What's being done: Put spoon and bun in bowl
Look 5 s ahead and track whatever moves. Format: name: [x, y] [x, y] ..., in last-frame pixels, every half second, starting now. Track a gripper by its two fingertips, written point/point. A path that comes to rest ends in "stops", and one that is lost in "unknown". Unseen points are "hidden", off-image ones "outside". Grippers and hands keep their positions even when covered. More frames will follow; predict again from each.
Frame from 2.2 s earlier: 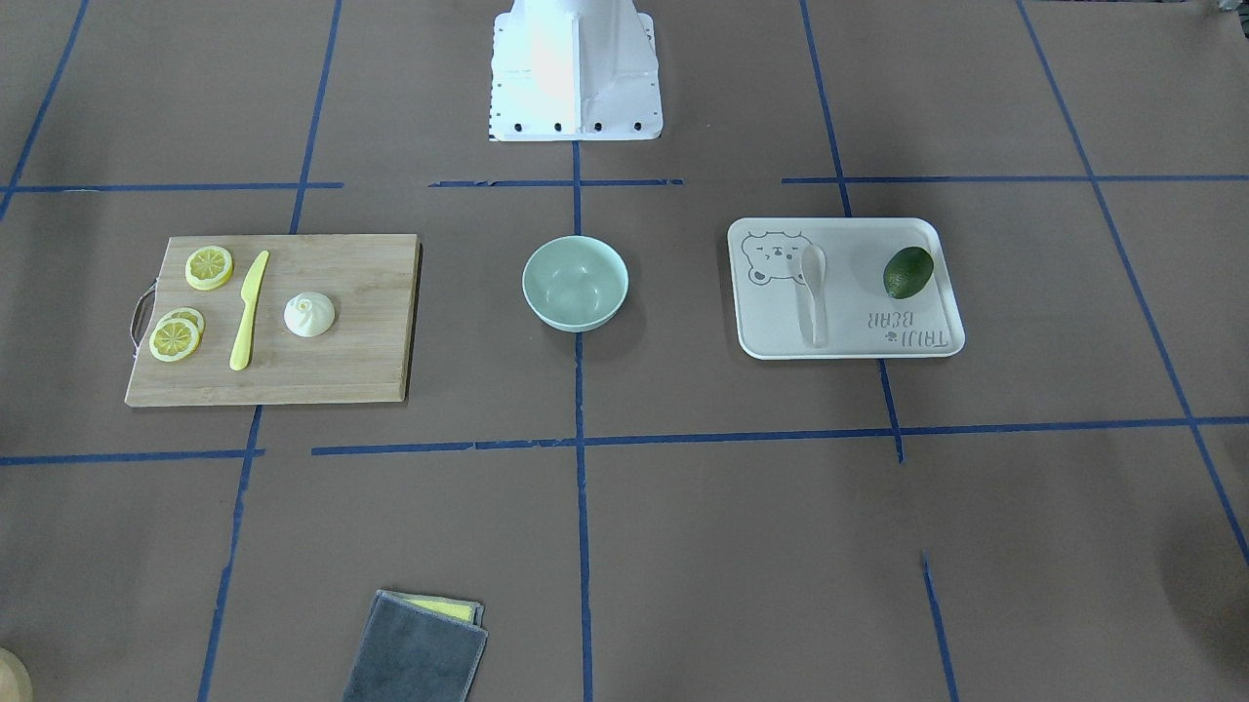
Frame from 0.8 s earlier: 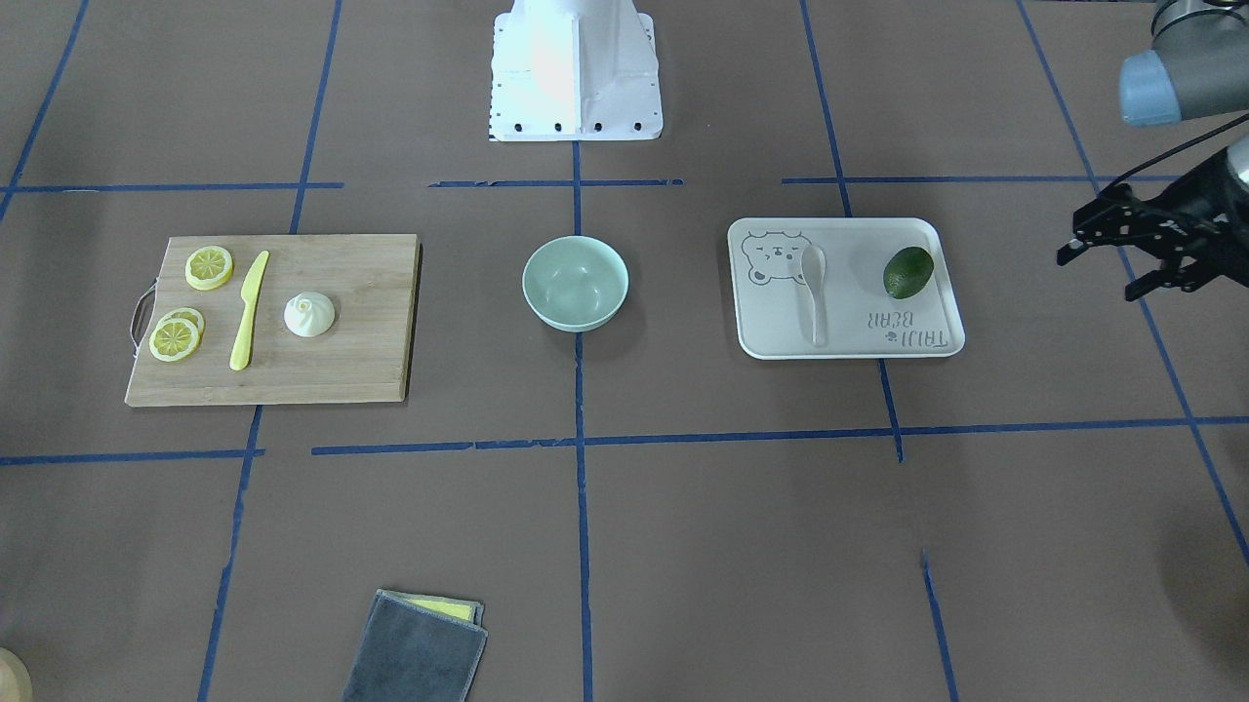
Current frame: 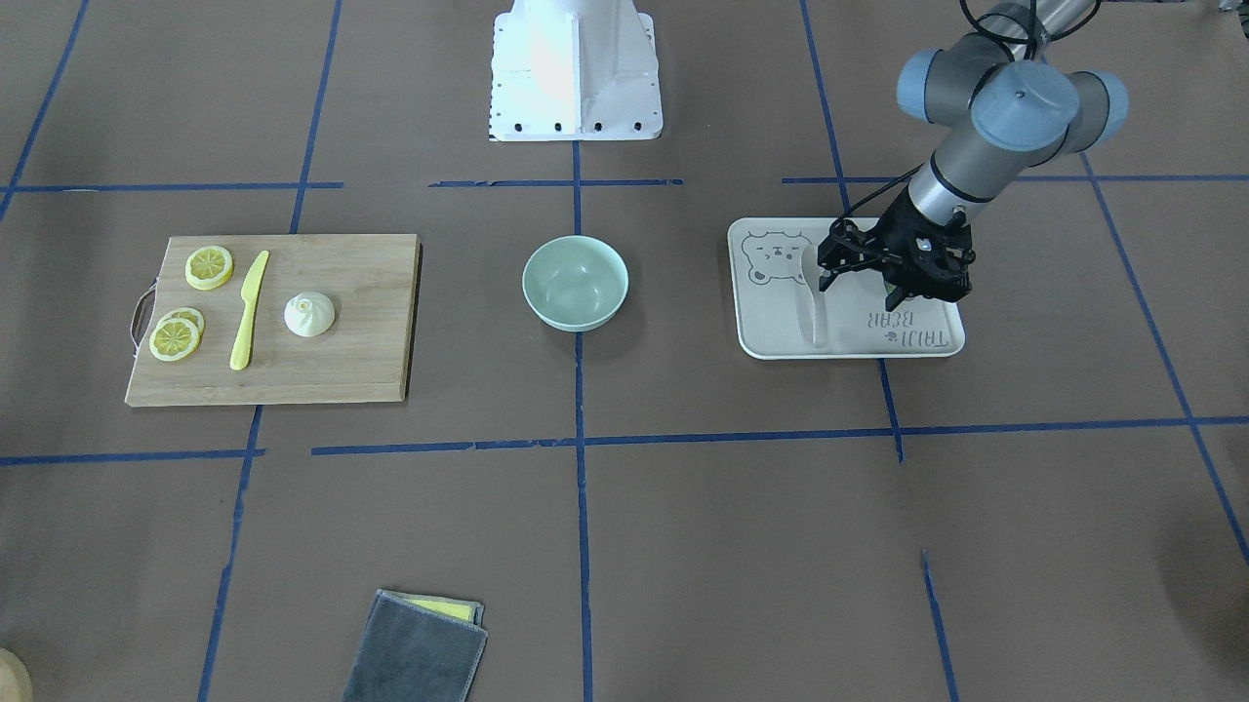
white spoon: [814, 291] [814, 291] [814, 291] [814, 291] [814, 291] [811, 289] [780, 284] [686, 279] [644, 289] [608, 301] [578, 310]
robot's left gripper: [882, 308]/[822, 289] [850, 326]/[790, 315] [848, 329]/[795, 320] [844, 330]/[800, 323] [840, 328]/[800, 321] [827, 324]/[802, 320] [797, 309]/[785, 306] [687, 301]/[674, 298] [589, 310]/[575, 306] [576, 309]/[556, 304] [635, 324]/[576, 306]

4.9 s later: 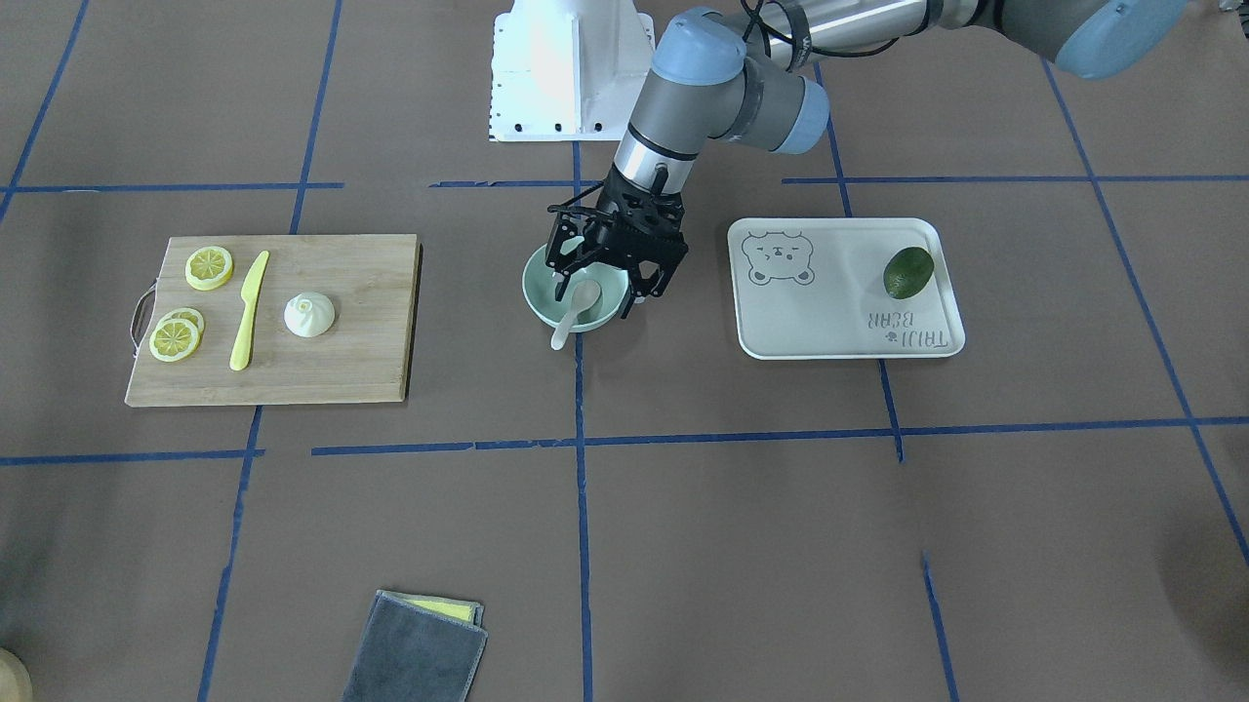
white bun: [308, 314] [308, 314] [308, 314] [308, 314] [308, 314] [308, 314] [339, 312] [400, 304] [490, 289] [558, 277] [564, 271]
robot's left gripper: [619, 318]/[561, 301] [728, 357]/[668, 337] [753, 365]/[692, 344] [754, 366]/[693, 345] [753, 366]/[693, 346] [754, 366]/[693, 346] [751, 362]/[689, 341] [770, 344]/[706, 320] [813, 328]/[748, 301] stops
robot's right gripper: outside [145, 323]/[70, 342] [309, 320]/[240, 327] [345, 313]/[280, 318] [340, 316]/[278, 320] [330, 320]/[288, 322] [339, 317]/[301, 320] [439, 309]/[400, 310] [546, 296]/[511, 294] [581, 279]/[548, 278] [589, 281]/[551, 278]

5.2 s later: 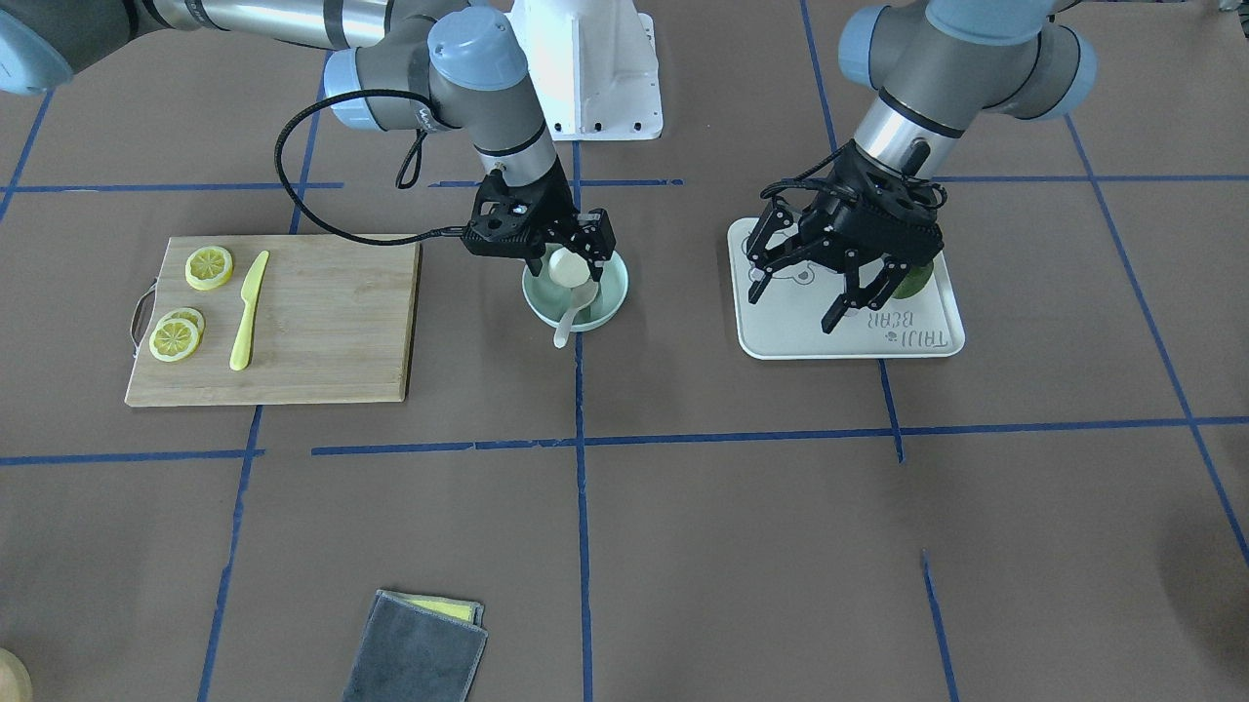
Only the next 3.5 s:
robot's left gripper: [823, 330]/[755, 302] [866, 340]/[799, 315] [1095, 382]/[1008, 352] outside outside outside outside outside
robot's right gripper: [597, 279]/[543, 275] [552, 274]/[488, 270] [303, 340]/[230, 337] [33, 362]/outside outside outside outside outside

